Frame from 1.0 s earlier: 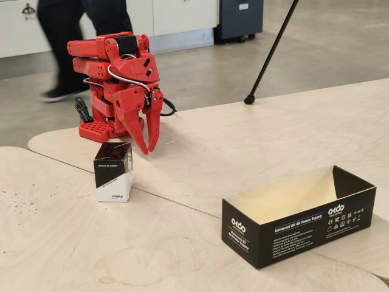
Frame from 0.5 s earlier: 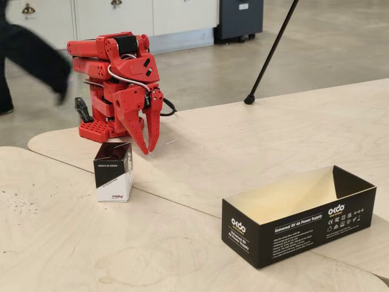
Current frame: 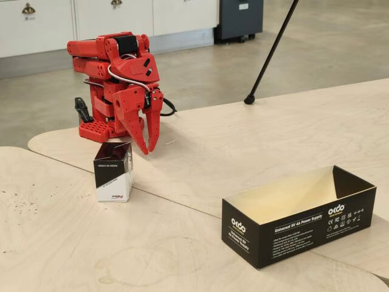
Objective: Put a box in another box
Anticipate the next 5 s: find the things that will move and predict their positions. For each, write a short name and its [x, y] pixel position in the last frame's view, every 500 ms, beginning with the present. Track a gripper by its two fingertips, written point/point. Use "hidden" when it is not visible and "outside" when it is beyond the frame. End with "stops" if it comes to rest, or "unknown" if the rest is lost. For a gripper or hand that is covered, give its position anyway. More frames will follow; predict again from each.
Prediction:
small black and white box: [114, 172] [114, 172] [114, 172] [114, 172] [114, 172] [114, 172] [114, 172] [114, 172] [114, 172] [114, 172] [105, 172]
red robot gripper: [146, 154]/[151, 151] [148, 154]/[153, 151] [142, 153]/[150, 151] [93, 154]/[114, 154] [73, 146]/[98, 145] [53, 139]/[81, 136] [40, 135]/[73, 131] [56, 147]/[96, 141] [72, 158]/[120, 152] [87, 170]/[139, 165] [88, 172]/[122, 174]

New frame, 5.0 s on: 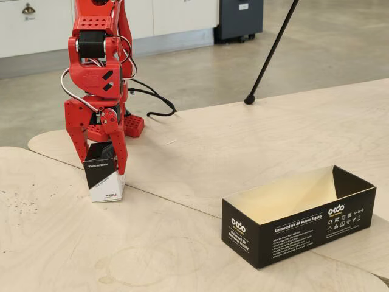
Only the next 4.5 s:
small black and white box: [105, 172] [109, 140] [172, 92] [250, 107] [289, 132] [300, 173] [303, 191] stops
red robot gripper: [88, 172]/[122, 174] [92, 139]/[126, 141] [150, 92]/[182, 86] [227, 108]/[259, 103] [266, 133]/[300, 128] [277, 154]/[316, 135] [246, 140]/[291, 116] [188, 127]/[225, 110] [127, 147]/[132, 145] [121, 156]/[126, 154]

